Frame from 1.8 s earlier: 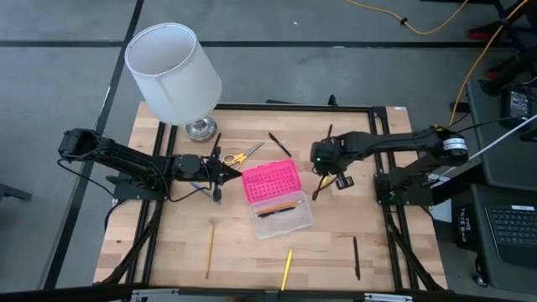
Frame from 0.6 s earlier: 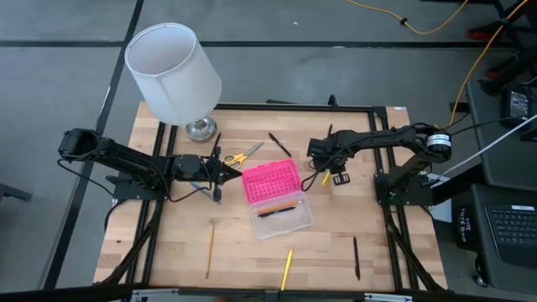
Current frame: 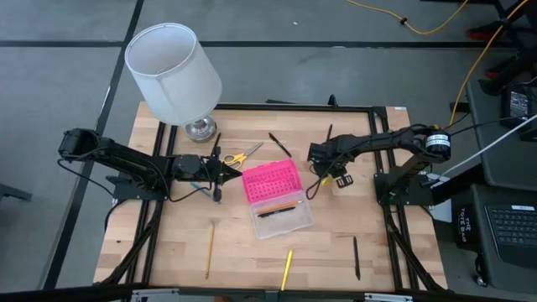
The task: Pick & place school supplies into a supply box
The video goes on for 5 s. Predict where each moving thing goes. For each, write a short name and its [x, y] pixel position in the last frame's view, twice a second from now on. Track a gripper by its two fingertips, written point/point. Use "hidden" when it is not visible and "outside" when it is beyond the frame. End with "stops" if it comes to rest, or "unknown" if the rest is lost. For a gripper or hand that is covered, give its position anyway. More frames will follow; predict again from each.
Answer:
yellow mechanical pencil: [330, 171] [328, 171] hidden [321, 169] [323, 168] [321, 167] [315, 166] [312, 171] [309, 175] [299, 184] [290, 199]
robot's right gripper: [335, 172]/[332, 167] [332, 173]/[330, 168] [327, 172]/[326, 171] [324, 173]/[324, 172] [323, 171]/[322, 170] [319, 167]/[318, 165] [311, 166]/[310, 164] [307, 170]/[307, 169] [305, 176]/[304, 175] [298, 184]/[298, 183] [287, 203]/[287, 201]

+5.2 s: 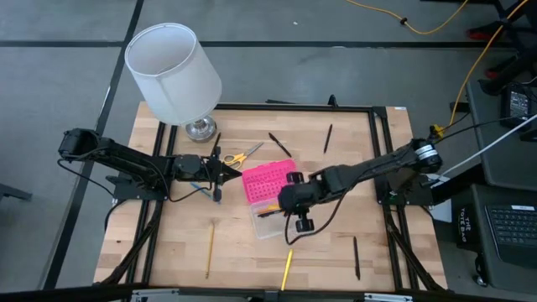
robot's right gripper: [287, 209]/[287, 208] [289, 214]/[288, 212] [287, 215]/[287, 213] [286, 217]/[285, 213] [291, 214]/[290, 210] [298, 183]/[297, 179] [307, 151]/[308, 148] [325, 130]/[328, 128] [334, 123]/[337, 122] [329, 132]/[332, 131] [330, 130]/[333, 129]

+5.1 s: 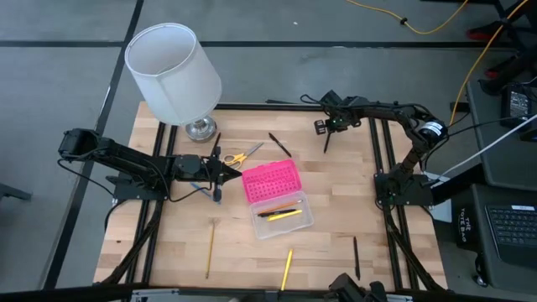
black pen: [328, 138] [329, 139] [330, 139] [333, 140] [331, 140] [327, 139] [316, 146] [310, 162] [304, 183] [292, 207] [290, 212]
robot's right gripper: [330, 130]/[333, 129] [329, 129]/[332, 129] [329, 132]/[332, 131] [329, 134]/[332, 133] [329, 133]/[330, 132] [319, 131]/[320, 130] [307, 142]/[308, 141] [303, 159]/[303, 158] [293, 184]/[293, 182] [280, 211]/[279, 209] [281, 216]/[280, 214]

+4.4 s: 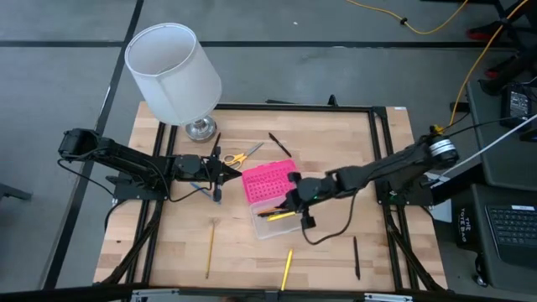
black pen: [293, 206] [291, 211] [288, 216] [286, 221] stops
robot's left gripper: [242, 174]/[242, 174] [242, 174]/[242, 174] [242, 174]/[242, 174] [243, 173]/[243, 174] [239, 174]/[239, 174] [239, 168]/[240, 168] [233, 161]/[235, 165] [230, 157]/[234, 164] stops
robot's right gripper: [282, 209]/[281, 207] [280, 214]/[280, 212] [279, 217]/[278, 214] [274, 205]/[273, 202] [275, 195]/[274, 195] [277, 179]/[277, 179] stops

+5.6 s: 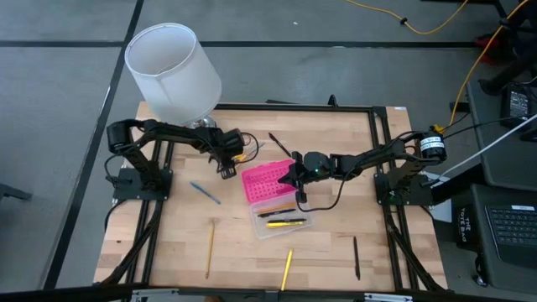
yellow-handled scissors: [243, 156] [243, 156] [243, 153] [244, 153] [249, 159] [257, 173] [264, 184] [269, 191] [274, 197] [273, 206] [272, 211]
robot's left gripper: [228, 161]/[230, 167] [229, 163]/[230, 166] [230, 162]/[230, 164] [236, 160]/[236, 162] [238, 164]/[238, 166] [248, 174]/[248, 177] [252, 186]/[252, 189] [256, 195]/[256, 198] [262, 201]/[262, 204] [260, 210]/[260, 213] [257, 213]/[256, 216]

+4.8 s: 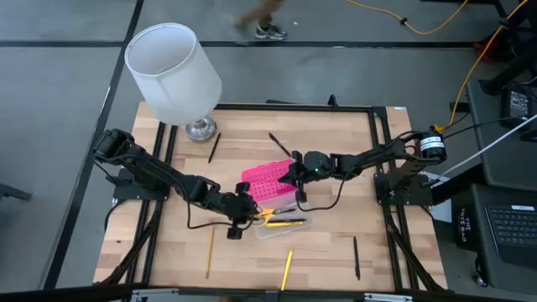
robot's left gripper: [259, 214]/[258, 218] [258, 210]/[257, 213] [261, 210]/[260, 213] [265, 210]/[264, 213] [265, 211]/[263, 214] [265, 211]/[263, 215] [265, 210]/[263, 216] [264, 210]/[263, 215] [260, 205]/[259, 209] [252, 207]/[252, 207] [237, 197]/[237, 197]
robot's right gripper: [278, 181]/[278, 180] [286, 171]/[286, 171] [298, 161]/[298, 161] [299, 160]/[299, 159] [300, 161]/[299, 160] [300, 161]/[300, 160] [300, 161]/[300, 160] [300, 161]/[300, 161] [300, 162]/[300, 161] [302, 165]/[302, 164] [299, 158]/[299, 158]

